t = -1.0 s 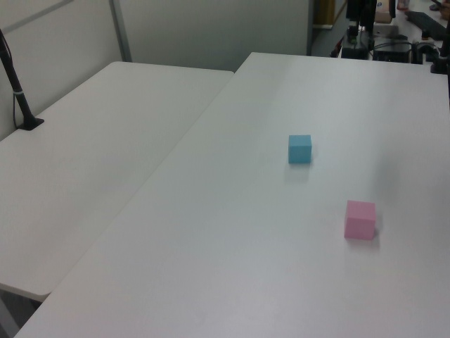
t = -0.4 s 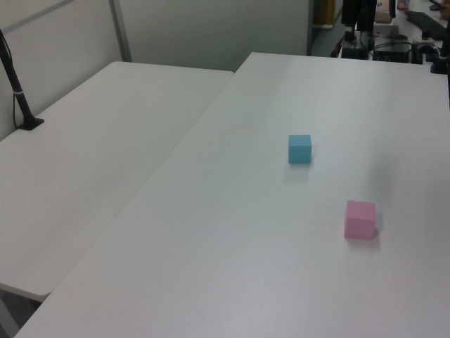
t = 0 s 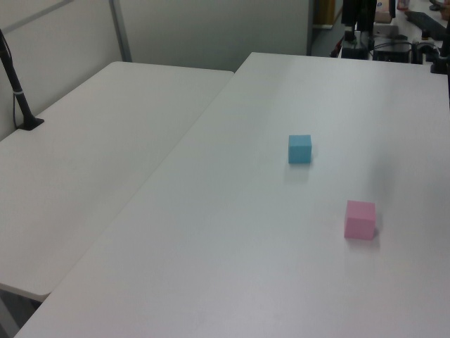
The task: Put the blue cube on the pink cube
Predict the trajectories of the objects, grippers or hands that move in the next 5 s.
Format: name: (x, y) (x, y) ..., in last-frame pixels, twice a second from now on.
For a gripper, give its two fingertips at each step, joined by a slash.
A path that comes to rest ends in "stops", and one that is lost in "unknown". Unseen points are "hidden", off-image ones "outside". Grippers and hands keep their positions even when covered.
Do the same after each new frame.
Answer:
blue cube: (300, 149) (300, 149) (300, 149) (299, 149) (300, 148) (321, 118) (361, 129) (373, 174) (363, 194) (360, 204) (360, 198)
gripper: (361, 31)/(349, 41) (358, 31)/(355, 42) (330, 86)/(332, 99) (310, 126)/(309, 142) (301, 145)/(300, 157) (327, 99)/(327, 108) (363, 122)/(364, 135) (376, 170)/(376, 186) (360, 190)/(359, 206) (360, 188)/(360, 211) (353, 125)/(344, 148)

